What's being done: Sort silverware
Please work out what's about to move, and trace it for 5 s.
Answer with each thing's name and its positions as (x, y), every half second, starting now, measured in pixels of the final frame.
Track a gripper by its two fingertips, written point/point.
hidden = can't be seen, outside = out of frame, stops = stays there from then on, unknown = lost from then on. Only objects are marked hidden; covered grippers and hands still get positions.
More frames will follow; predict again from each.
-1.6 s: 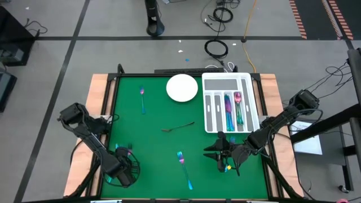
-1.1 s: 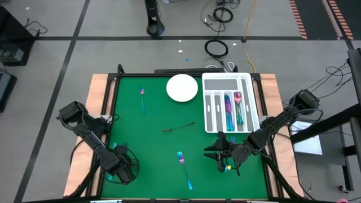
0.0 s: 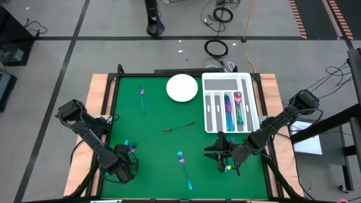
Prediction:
iridescent knife: (120, 158) (137, 150) (156, 141) (172, 131) (178, 122) (179, 117) (179, 114) (179, 111) (185, 102) (202, 94) (225, 95)
robot's left gripper: (122, 162)/(124, 163) (129, 158)/(131, 158) (156, 141)/(157, 142) (176, 135)/(176, 138) (181, 123)/(181, 126) (181, 117)/(182, 119) (182, 114)/(182, 116) (181, 113)/(181, 117) (164, 101)/(168, 109) (158, 115)/(162, 121) (167, 122)/(170, 129)
robot's right gripper: (204, 154)/(204, 150) (204, 154)/(204, 150) (197, 152)/(197, 148) (190, 146)/(188, 139) (182, 134)/(182, 124) (178, 126)/(179, 116) (178, 118)/(178, 117) (178, 116)/(178, 116) (180, 109)/(180, 109) (201, 95)/(201, 95) (224, 102)/(224, 102)

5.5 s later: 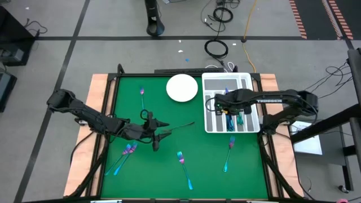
robot's left gripper: (170, 125)/(172, 133) (170, 128)/(171, 136) (170, 127)/(172, 136) (170, 128)/(172, 137) (169, 135)/(170, 144) (165, 133)/(167, 140) stops
robot's right gripper: (229, 113)/(229, 113) (230, 116)/(230, 116) (229, 115)/(234, 114) (226, 116)/(232, 114) (202, 121)/(206, 117) (196, 131)/(198, 125) (195, 127)/(197, 121) (192, 125)/(194, 120) (230, 151)/(235, 147) (228, 153)/(234, 151) (226, 154)/(232, 152)

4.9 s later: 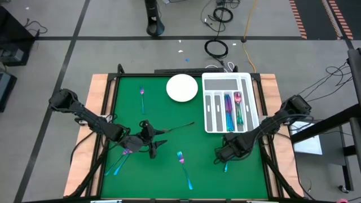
iridescent fork: (229, 154) (230, 153) (225, 161) (223, 143) (221, 125) (219, 110) stops
robot's right gripper: (226, 154)/(232, 152) (228, 153)/(229, 152) (223, 159)/(223, 159) (215, 138)/(215, 138) (217, 110)/(217, 110) (219, 110)/(219, 110) (218, 110)/(218, 110) (217, 109)/(219, 109) (213, 110)/(214, 110) (189, 107)/(190, 106) (181, 139)/(181, 137)

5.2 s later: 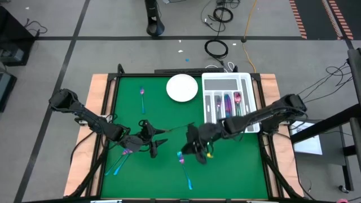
iridescent fork: (185, 170) (185, 170) (185, 170) (185, 170) (185, 170) (185, 170) (185, 169) (192, 152) (209, 124) (219, 108) (220, 107)
robot's right gripper: (182, 153)/(182, 151) (175, 170)/(175, 168) (179, 167)/(180, 165) (183, 163)/(184, 162) (183, 166)/(184, 165) (183, 169)/(185, 166) (188, 167)/(188, 167) (194, 150)/(194, 150) (206, 120)/(206, 120) (219, 105)/(219, 105) (218, 105)/(218, 105)

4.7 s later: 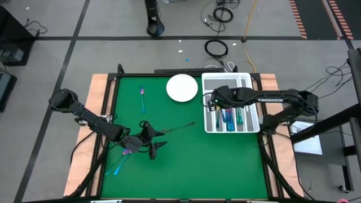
iridescent fork: (118, 160) (118, 160) (118, 160) (118, 160) (118, 160) (118, 160) (118, 160) (118, 160) (118, 160) (119, 159) (125, 153)
robot's left gripper: (165, 134)/(168, 142) (165, 134)/(168, 142) (165, 135)/(168, 142) (165, 135)/(168, 142) (165, 135)/(167, 142) (159, 148)/(160, 155) (121, 152)/(125, 158) (116, 154)/(121, 160) (115, 154)/(120, 160) (118, 158)/(119, 159) (123, 156)/(124, 157)
robot's right gripper: (219, 104)/(219, 104) (218, 107)/(218, 107) (218, 108)/(219, 108) (212, 105)/(215, 104) (184, 100)/(186, 98) (177, 117)/(179, 113) (176, 128)/(177, 125) (176, 131)/(177, 127) stops

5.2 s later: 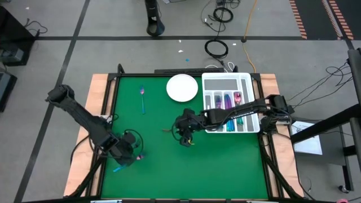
iridescent fork: (127, 151) (147, 133) (157, 124) (159, 124) (160, 125) (177, 114) (196, 102) (215, 91) (218, 103) (219, 112) (219, 112)
robot's left gripper: (130, 152)/(130, 153) (152, 126)/(152, 126) (159, 123)/(159, 123) (162, 121)/(162, 121) (161, 121)/(162, 121) (158, 119)/(162, 122) (148, 124)/(151, 128) (141, 122)/(145, 126) (148, 124)/(152, 130) stops
robot's right gripper: (176, 132)/(177, 129) (166, 135)/(167, 131) (161, 133)/(163, 128) (160, 130)/(163, 123) (161, 127)/(161, 127) (163, 119)/(163, 119) (177, 104)/(177, 104) (212, 95)/(212, 95) (216, 106)/(216, 106) (218, 114)/(218, 114) (218, 115)/(218, 115)

